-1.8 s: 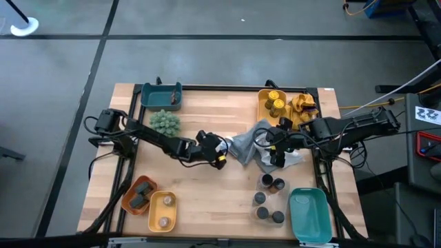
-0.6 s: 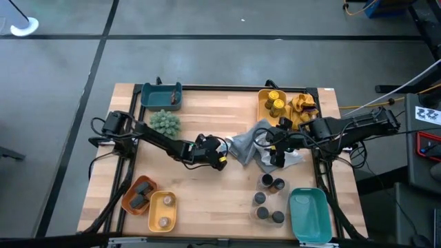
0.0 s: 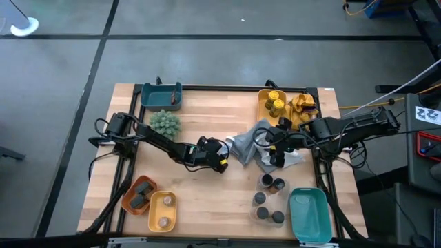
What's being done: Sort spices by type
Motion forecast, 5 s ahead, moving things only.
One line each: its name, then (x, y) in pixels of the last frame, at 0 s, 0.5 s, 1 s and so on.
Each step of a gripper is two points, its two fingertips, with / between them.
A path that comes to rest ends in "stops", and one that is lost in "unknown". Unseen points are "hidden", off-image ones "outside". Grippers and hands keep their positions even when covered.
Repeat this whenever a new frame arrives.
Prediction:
clear spice jar with white lid: (225, 146) (225, 147) (227, 151) (227, 152) (227, 152) (227, 153) (227, 156) (223, 161) (227, 164) (231, 167) (235, 170)
robot's left gripper: (222, 148)/(228, 154) (221, 149)/(227, 156) (220, 153)/(225, 160) (222, 153)/(226, 161) (221, 152)/(226, 159) (222, 152)/(227, 160) (220, 157)/(224, 165) (217, 160)/(220, 168) (211, 164)/(213, 173) (220, 166)/(221, 173) (229, 169)/(230, 177)
robot's right gripper: (264, 150)/(267, 138) (256, 153)/(259, 141) (248, 149)/(252, 138) (239, 153)/(243, 142) (239, 154)/(242, 143) (238, 152)/(242, 142) (238, 154)/(241, 143) (238, 156)/(241, 145) (238, 158)/(240, 147) (240, 164)/(240, 152) (246, 177)/(241, 165)

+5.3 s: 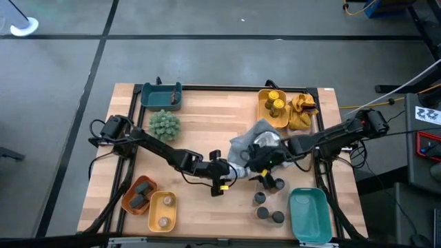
clear spice jar with white lid: (238, 172) (242, 172) (244, 174) (246, 175) (249, 177) (273, 190) (297, 203) (316, 215) (313, 220) (311, 224) (311, 224)
robot's left gripper: (231, 170)/(232, 178) (235, 173)/(235, 181) (237, 174)/(237, 183) (237, 174)/(237, 183) (236, 171)/(238, 186) (236, 171)/(237, 185) (237, 165)/(239, 180) (238, 162)/(239, 176) stops
robot's right gripper: (248, 180)/(244, 168) (249, 177)/(246, 164) (251, 182)/(248, 169) (251, 182)/(249, 171) (256, 183)/(254, 172) (277, 189)/(276, 178) (312, 215)/(314, 204) (320, 223)/(323, 212) (315, 231)/(318, 220) stops

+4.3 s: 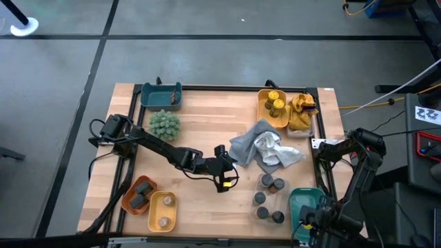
robot's left gripper: (238, 162)/(239, 177) (238, 162)/(239, 177) (225, 151)/(226, 167) (187, 123)/(187, 140) (169, 120)/(169, 136) (167, 121)/(168, 133) (167, 123)/(169, 135) (173, 127)/(174, 139) stops
robot's right gripper: (314, 231)/(317, 219) (314, 232)/(317, 219) (308, 225)/(311, 211) (289, 181)/(291, 170) (293, 142)/(293, 129) (293, 146)/(290, 135) (293, 150)/(288, 140) (286, 156)/(281, 145) (281, 157)/(277, 145) (278, 154)/(276, 142) (277, 155)/(275, 143)

